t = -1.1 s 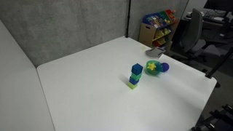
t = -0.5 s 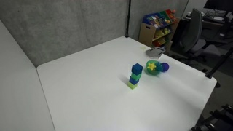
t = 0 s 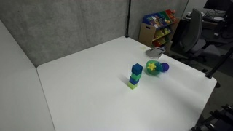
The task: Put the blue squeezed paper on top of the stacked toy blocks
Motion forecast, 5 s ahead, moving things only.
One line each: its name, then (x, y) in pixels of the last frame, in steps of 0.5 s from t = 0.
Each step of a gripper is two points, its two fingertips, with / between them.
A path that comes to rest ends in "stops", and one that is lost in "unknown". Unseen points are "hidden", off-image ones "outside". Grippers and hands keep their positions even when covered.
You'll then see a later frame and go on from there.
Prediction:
crumpled teal-blue paper: (159, 67) (159, 67) (159, 67) (159, 67) (159, 67) (159, 67) (159, 67) (159, 67) (157, 63) (153, 54) (150, 50)
gripper: (229, 33)/(216, 39) (209, 35)/(198, 40) (187, 42)/(177, 45) (174, 51)/(165, 53) (170, 59)/(161, 62) (166, 63)/(158, 66) (164, 66)/(155, 68) (161, 67)/(157, 68) (159, 61)/(156, 61) (155, 54)/(153, 54) (152, 49)/(150, 50)

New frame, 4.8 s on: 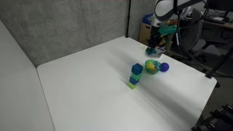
crumpled teal-blue paper: (151, 51) (149, 49) (145, 53) (142, 58) (139, 59) (137, 60) (133, 64) (130, 75) stops
gripper: (153, 51)/(151, 51) (151, 48)/(149, 49) (148, 52)/(145, 53) (144, 57)/(142, 58) (143, 60)/(141, 61) (142, 61)/(140, 62) (144, 59)/(137, 61) (145, 53)/(137, 56) (148, 41)/(139, 44) (155, 35)/(146, 39) (174, 32)/(165, 36)

